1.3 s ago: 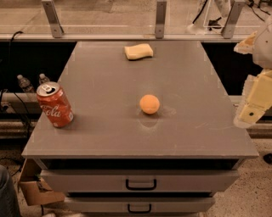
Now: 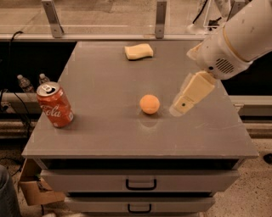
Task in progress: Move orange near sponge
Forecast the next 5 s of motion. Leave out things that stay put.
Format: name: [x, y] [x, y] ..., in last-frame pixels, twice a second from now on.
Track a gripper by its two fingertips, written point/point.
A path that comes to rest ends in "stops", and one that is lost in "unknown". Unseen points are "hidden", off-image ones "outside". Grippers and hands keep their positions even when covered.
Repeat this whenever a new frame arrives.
orange: [150, 104] [150, 104] [150, 104] [150, 104] [150, 104] [149, 103] [148, 101] [147, 98] [150, 91] [155, 81] [156, 76]
robot gripper: [174, 113]/[188, 54] [167, 115]/[180, 60] [159, 117]/[172, 67] [153, 118]/[164, 69] [148, 119]/[158, 75] [145, 118]/[152, 82] [143, 113]/[148, 85] [141, 107]/[144, 88] [143, 99]/[145, 83] [148, 88]/[150, 72] [150, 84]/[152, 68]

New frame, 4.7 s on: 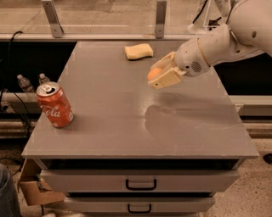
orange: [156, 76] [156, 75] [157, 66] [159, 56] [162, 50] [160, 53] [158, 56] [158, 56] [156, 56] stops
robot gripper: [150, 84]/[152, 68] [149, 82]/[151, 67] [149, 72]/[153, 58] [151, 62]/[157, 49] [154, 55]/[161, 43] [153, 57]/[158, 47] [150, 59]/[156, 50] [150, 59]/[156, 50] [148, 60]/[155, 50] [145, 65]/[158, 48] [142, 70]/[161, 46]

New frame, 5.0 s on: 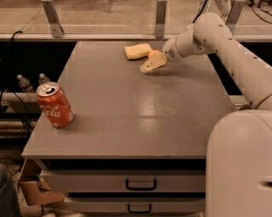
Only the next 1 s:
robot gripper: [142, 70]/[161, 46] [152, 68]/[174, 43] [163, 70]/[188, 43]

